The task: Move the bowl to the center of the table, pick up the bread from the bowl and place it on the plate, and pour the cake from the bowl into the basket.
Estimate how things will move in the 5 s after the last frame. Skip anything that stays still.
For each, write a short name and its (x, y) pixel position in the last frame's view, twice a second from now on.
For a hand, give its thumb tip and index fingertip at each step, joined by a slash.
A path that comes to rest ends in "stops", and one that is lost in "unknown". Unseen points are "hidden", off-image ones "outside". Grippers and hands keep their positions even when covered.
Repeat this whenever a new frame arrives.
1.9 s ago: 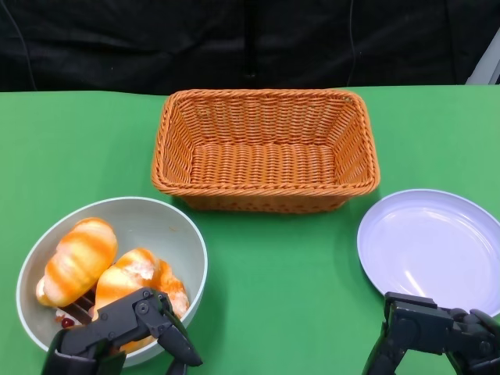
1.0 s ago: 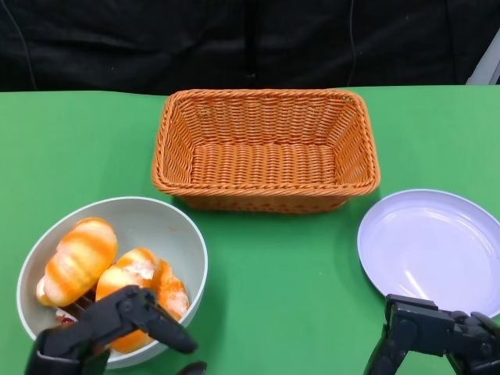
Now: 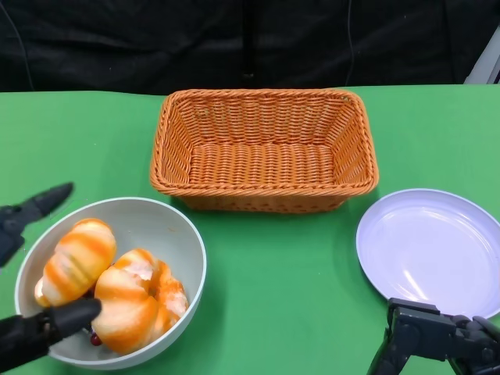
pale grey-green bowl: (112, 283) (112, 283) (112, 283) (123, 284) (166, 288) (207, 288) (256, 286) (270, 285) (289, 288) (290, 288) (294, 287)
ring-shaped striped croissant: (77, 262) (77, 262) (77, 262) (88, 262) (130, 265) (167, 269) (215, 268) (227, 269) (248, 273) (249, 273) (254, 270)
golden croissant: (139, 301) (139, 301) (139, 301) (148, 302) (190, 307) (233, 307) (283, 304) (296, 303) (318, 307) stops
brown chocolate cake slice: (79, 309) (79, 309) (79, 309) (88, 309) (127, 312) (166, 316) (215, 316) (228, 316) (247, 321) (248, 321) (250, 318)
salmon-pink cake slice: (115, 316) (115, 316) (115, 316) (123, 317) (162, 321) (205, 326) (255, 325) (268, 325) (287, 330) (288, 330) (291, 326)
magenta-pink cake slice: hidden hidden hidden hidden hidden (194, 289) (234, 287) (247, 287) (265, 291) (266, 291) hidden
left black robot hand: (100, 305)/(73, 186) (74, 292)/(41, 197) (48, 278)/(9, 207) (65, 270)/(32, 226) (102, 264)/(84, 237) (130, 262)/(123, 247) (173, 258)/(171, 249) (187, 258)/(184, 250) (207, 266)/(203, 255) (209, 266)/(205, 255) (215, 264)/(208, 252)
right black robot hand: (390, 373)/(367, 373) (391, 373)/(368, 373) (392, 373)/(369, 373) (394, 373)/(371, 373) (394, 373)/(371, 373) (392, 373)/(370, 373) (373, 368)/(346, 352) (348, 353)/(322, 299) (280, 331)/(253, 245) (277, 314)/(252, 229) (266, 305)/(245, 224)

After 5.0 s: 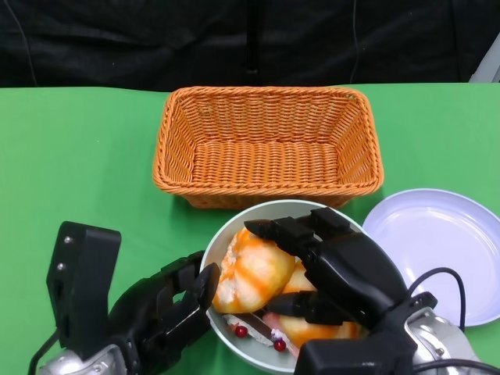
ring-shaped striped croissant: (254, 270) (262, 256) (285, 231) (331, 191) (376, 151) (417, 151) (430, 188) (429, 215) (426, 224) (423, 230) (420, 236)
golden croissant: (319, 305) (328, 295) (348, 277) (385, 247) (421, 217) (461, 221) (476, 255) (477, 276) (475, 277) (472, 273) (470, 270)
brown chocolate cake slice: (250, 318) (248, 312) stops
salmon-pink cake slice: (291, 326) (290, 316) (291, 311) (294, 313) (297, 315) stops
lavender plate: (441, 257) (441, 257) (441, 257) (441, 257) (441, 257) (441, 257) (441, 257) (443, 263) (444, 266) stops
left black robot hand: (215, 264)/(208, 252) (208, 260)/(194, 221) (201, 262)/(183, 205) (195, 271)/(177, 212) (188, 281)/(170, 219) (186, 284)/(169, 222) (185, 288)/(170, 226) stops
right black robot hand: (266, 305)/(245, 224) (283, 290)/(262, 240) (312, 267)/(292, 233) (357, 232)/(339, 191) (402, 198)/(387, 149) (440, 195)/(424, 147) (448, 220)/(430, 177) (443, 233)/(422, 195) (436, 233)/(421, 184) (428, 232)/(423, 167) (421, 230)/(424, 150)

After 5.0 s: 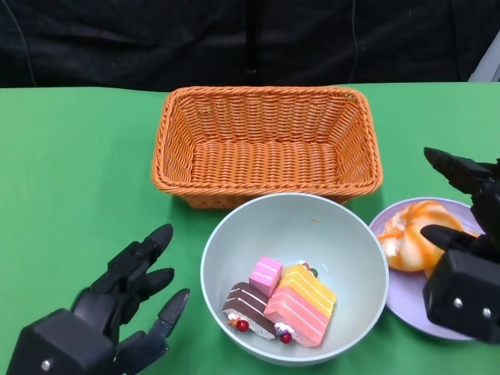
pale grey-green bowl: (295, 279) (295, 279) (295, 279) (295, 279) (292, 278) (280, 275) (264, 275) (262, 234) (288, 180) (314, 125) (297, 102)
brown chocolate cake slice: (250, 310) (250, 310) (250, 310) (250, 310) (250, 310) (245, 311) (229, 313) (227, 275) (237, 203) (246, 131) hidden
salmon-pink cake slice: (298, 316) (298, 316) (298, 316) (298, 316) (297, 314) (289, 310) (274, 309) (273, 266) (272, 188) (272, 109) hidden
yellow cake slice: (308, 289) (308, 289) (308, 289) (308, 289) (307, 287) (299, 283) (285, 284) (285, 243) (288, 182) (291, 122) hidden
magenta-pink cake slice: (266, 276) (266, 276) (266, 276) (266, 276) (264, 275) (253, 275) (235, 276) (230, 250) hidden hidden hidden
left black robot hand: (188, 289)/(171, 225) (188, 310)/(200, 217) (190, 324)/(239, 238) (205, 335)/(265, 283) (217, 332)/(249, 316) (216, 331)/(238, 322) (204, 333)/(225, 316) (206, 305)/(221, 278) (241, 246)/(244, 203) (275, 187)/(267, 127) (273, 142)/(258, 101)
right black robot hand: (421, 230)/(424, 150) (409, 258)/(414, 161) (399, 287)/(405, 178) (397, 296)/(403, 186) (399, 293)/(404, 187) (398, 288)/(405, 191) (406, 279)/(407, 201) (410, 291)/(392, 248) (414, 311)/(387, 298) (419, 332)/(381, 348) (417, 336)/(378, 353)

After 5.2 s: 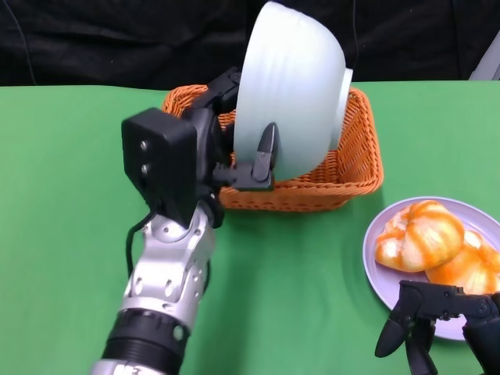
pale grey-green bowl: (291, 92) (234, 102) (244, 100) (253, 98) (272, 146) (263, 213) (246, 263) (237, 277) stops
left black robot hand: (273, 123)/(254, 90) (204, 104)/(191, 90) (203, 109)/(193, 93) (202, 114)/(195, 97) (230, 186)/(222, 138) (219, 280)/(236, 246) (195, 346)/(228, 330) (190, 370)/(250, 338) (191, 370)/(253, 329) (191, 366)/(231, 331) (190, 362)/(209, 332)
right black robot hand: (416, 337)/(377, 355) (413, 336)/(375, 354) (414, 337)/(375, 355) (415, 339)/(376, 356) (419, 338)/(380, 356) (421, 332)/(382, 350) (421, 330)/(384, 347) (408, 329)/(373, 346) (392, 332)/(361, 347) (380, 338)/(354, 348) (368, 344)/(347, 349)

